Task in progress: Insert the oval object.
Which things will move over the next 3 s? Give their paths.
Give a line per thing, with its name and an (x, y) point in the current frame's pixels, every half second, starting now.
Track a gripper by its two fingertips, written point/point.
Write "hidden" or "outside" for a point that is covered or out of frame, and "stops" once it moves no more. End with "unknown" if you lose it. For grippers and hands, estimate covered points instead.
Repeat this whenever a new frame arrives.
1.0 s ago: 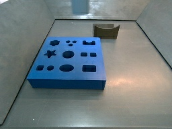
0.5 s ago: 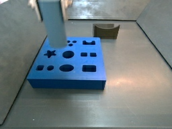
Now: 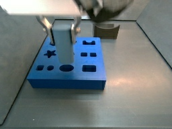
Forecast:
gray-blue oval peg: (64, 44) (65, 50) (65, 53) (64, 55) (65, 58) (67, 60) (69, 60)
robot gripper: (53, 45)/(74, 43) (55, 49)/(74, 49) (55, 52)/(74, 53) (55, 55)/(73, 56) (56, 59)/(73, 60) (59, 62)/(76, 64) (62, 63)/(77, 65)

